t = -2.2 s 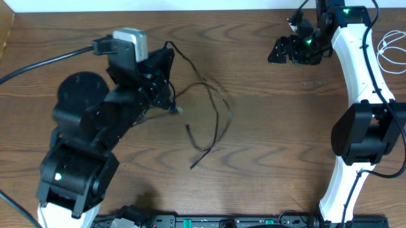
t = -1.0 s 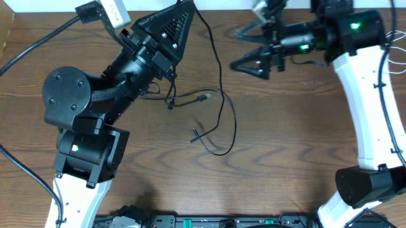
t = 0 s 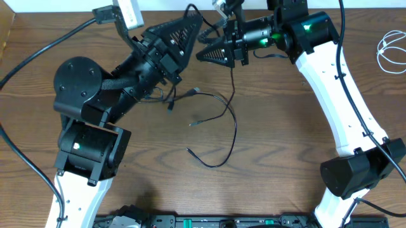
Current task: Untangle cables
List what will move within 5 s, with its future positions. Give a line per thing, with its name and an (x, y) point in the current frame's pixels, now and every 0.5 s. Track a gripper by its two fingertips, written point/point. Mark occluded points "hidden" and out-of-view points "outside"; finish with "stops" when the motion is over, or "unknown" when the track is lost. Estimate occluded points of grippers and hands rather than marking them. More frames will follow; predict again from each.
black cable: (206, 72) (229, 63) (317, 37) (378, 87) (395, 117) (386, 90) (382, 92) stops
black cable: (197, 121) (198, 120) (213, 100) stops
robot's left gripper: (198, 18)/(199, 18) (204, 36)/(210, 38) (207, 49)/(218, 48) (207, 55)/(218, 55) (207, 55)/(218, 55) (222, 50)/(233, 50) (256, 54)/(267, 55) (261, 60)/(270, 62) (217, 95)/(233, 100) (162, 92)/(179, 91) (157, 93)/(174, 91)
robot's right gripper: (198, 57)/(199, 42) (221, 34)/(221, 34) (359, 2)/(359, 2) outside outside outside (327, 34)/(357, 48) (287, 35)/(319, 42) (253, 46)/(282, 43) (214, 81)/(230, 67) (209, 82)/(219, 72)

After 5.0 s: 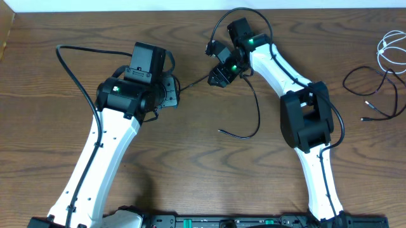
black cable: (214, 99) (212, 106) (281, 41) (373, 85) (397, 85) (387, 100) (385, 111) (385, 111) hidden hidden (385, 111)
robot's left gripper: (157, 93)/(174, 91) (157, 93)/(174, 91) (157, 93)/(174, 91) (157, 93)/(175, 91) (157, 93)/(175, 91) (156, 93)/(176, 91) (156, 92)/(177, 90) (162, 77)/(186, 81) (159, 76)/(191, 83) stops
robot's right gripper: (209, 82)/(219, 71) (216, 78)/(216, 78) outside outside outside outside outside (348, 21)/(378, 28) (304, 68)/(347, 51) (317, 90)/(364, 75) (325, 93)/(373, 86)

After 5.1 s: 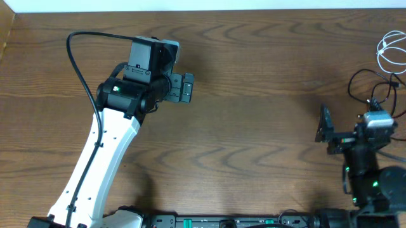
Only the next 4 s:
robot's left gripper: (159, 76)/(191, 83) (159, 76)/(191, 83) (159, 76)/(191, 83) (158, 75)/(190, 83) (126, 78)/(164, 84) (116, 109)/(153, 112) (123, 122)/(158, 127) (126, 127)/(159, 131) (126, 127)/(159, 131)
robot's right gripper: (322, 104)/(368, 99) (308, 123)/(345, 122) (305, 127)/(340, 126) stops

